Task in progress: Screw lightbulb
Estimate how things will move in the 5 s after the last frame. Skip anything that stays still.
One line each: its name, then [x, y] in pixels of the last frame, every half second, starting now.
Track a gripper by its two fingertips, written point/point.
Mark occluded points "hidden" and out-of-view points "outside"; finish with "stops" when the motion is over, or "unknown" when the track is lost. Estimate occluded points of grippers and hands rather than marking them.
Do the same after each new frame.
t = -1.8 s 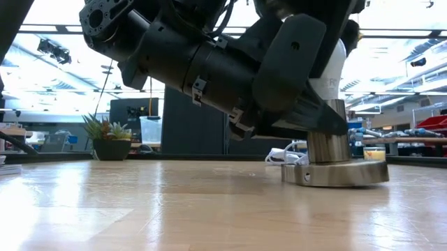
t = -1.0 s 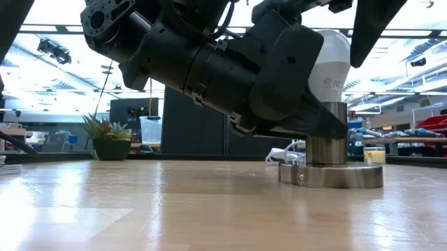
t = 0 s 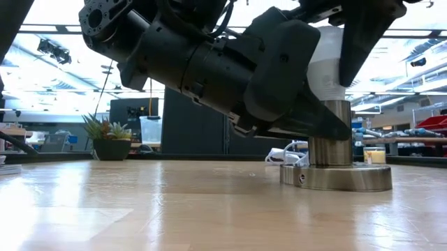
white light bulb: [326, 68] [318, 71] [318, 73] [318, 73] [321, 71] [326, 68] [329, 68] [336, 68] [328, 71] [323, 73] [322, 73]
brushed metal lamp base: [333, 152] [325, 150] [319, 150] [320, 150] [325, 151] [330, 151] [330, 150] [331, 148] [326, 150] stops
robot's left gripper: [322, 140]/[341, 138] [315, 140]/[335, 137] [309, 137]/[329, 134] [309, 141]/[329, 140] [318, 139]/[336, 140] [321, 140]/[338, 142] [319, 140]/[338, 140] [319, 140]/[339, 135] [316, 138]/[336, 135] [312, 144]/[331, 143] [312, 145]/[331, 144]
robot's right gripper: [346, 83]/[297, 89] [311, 85]/[302, 96] [299, 89]/[317, 97] [339, 78]/[311, 97] [354, 79]/[282, 90] [352, 79]/[285, 89] [346, 79]/[308, 92] [327, 80]/[314, 96] [307, 82]/[310, 99] [291, 46]/[293, 75] outside/[309, 15]

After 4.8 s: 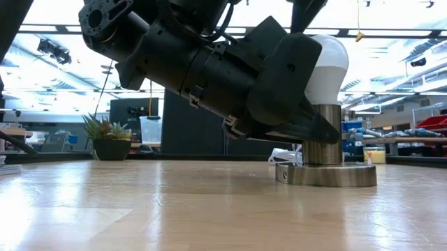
white light bulb: [322, 73] [322, 73] [322, 73] [321, 73] [320, 73] [320, 73] [323, 74] [323, 77] [323, 77] [320, 81] [318, 82]
robot's left gripper: [312, 145]/[331, 143] [312, 145]/[331, 144] [314, 143]/[333, 141] [309, 146]/[333, 145] [293, 131]/[313, 129] [291, 140]/[310, 138] [308, 148]/[330, 149] [309, 140]/[331, 142] [315, 136]/[336, 136] [315, 136]/[332, 136] [313, 138]/[330, 137]
robot's right gripper: [299, 11]/[294, 39] outside/[339, 7] [393, 40]/[374, 54] [388, 102]/[371, 112] [380, 94]/[365, 109] [365, 111]/[356, 120] [358, 97]/[347, 110] [342, 109]/[335, 119] [342, 109]/[333, 119] [347, 91]/[335, 108] [354, 83]/[345, 102]

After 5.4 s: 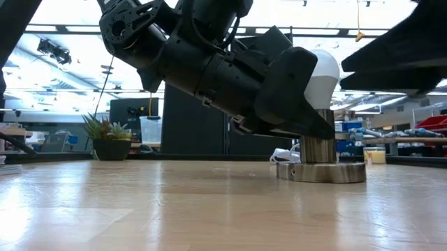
white light bulb: [317, 82] [316, 82] [316, 82] [317, 82] [317, 82] [321, 78] [325, 73] [327, 72] [325, 72] [321, 73] [321, 73]
brushed metal lamp base: [319, 151] [319, 151] [319, 151] [320, 151] [320, 151] [325, 151] [331, 151] [333, 151] [331, 151] [326, 151] [325, 151]
robot's left gripper: [311, 138]/[329, 136] [311, 140]/[328, 138] [311, 140]/[328, 139] [311, 140]/[328, 139] [312, 141]/[329, 139] [312, 140]/[329, 139] [318, 142]/[333, 142] [324, 143]/[338, 142] [323, 144]/[338, 143] [312, 153]/[330, 157] [291, 131]/[306, 131]
robot's right gripper: [340, 66]/[339, 84] [326, 82]/[337, 89] [290, 98]/[307, 105] [291, 91]/[307, 96] [287, 93]/[303, 98] [287, 95]/[301, 98] [299, 108]/[304, 109] [323, 92]/[309, 101] [333, 85]/[313, 98] [349, 77]/[326, 91] [371, 84]/[343, 99]

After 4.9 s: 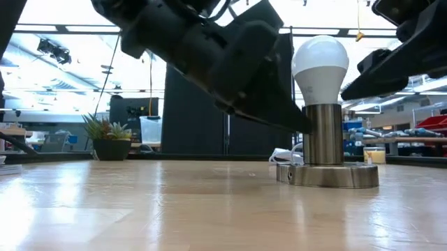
robot's left gripper: [294, 131]/[310, 132] [289, 136]/[305, 135] [283, 132]/[298, 129] [288, 135]/[306, 133] [292, 128]/[309, 126] [301, 123]/[315, 120] [313, 152]/[333, 155] [323, 133]/[346, 130] [325, 128]/[339, 126] stops
robot's right gripper: [367, 77]/[339, 95] [374, 55]/[349, 77] [382, 49]/[346, 68] [368, 53]/[327, 79] [334, 56]/[305, 79] [320, 52]/[292, 74] [326, 51]/[296, 74] [327, 51]/[297, 74] [324, 47]/[299, 74] [334, 81]/[306, 97] [324, 78]/[297, 93]

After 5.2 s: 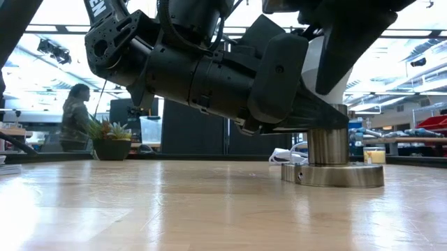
robot's right gripper: [326, 91]/[299, 101] [332, 96]/[305, 101] [353, 104]/[305, 100] [341, 108]/[294, 97] [341, 106]/[285, 91] [357, 73]/[295, 76] [308, 67]/[316, 91] [295, 70]/[332, 93] [298, 84]/[334, 101] [301, 86]/[327, 99] [315, 83]/[320, 98]

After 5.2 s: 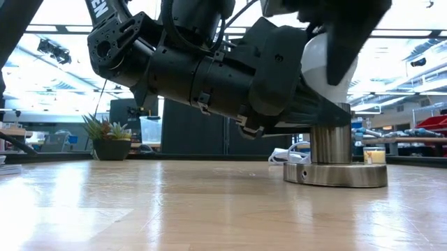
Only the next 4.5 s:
robot's right gripper: [331, 82]/[312, 96] [352, 90]/[298, 91] [357, 70]/[306, 92] [307, 78]/[333, 100] [310, 75]/[350, 97] [316, 80]/[341, 96] [340, 79]/[316, 95] [356, 91]/[299, 89] [367, 87]/[302, 86] [333, 81]/[309, 98]

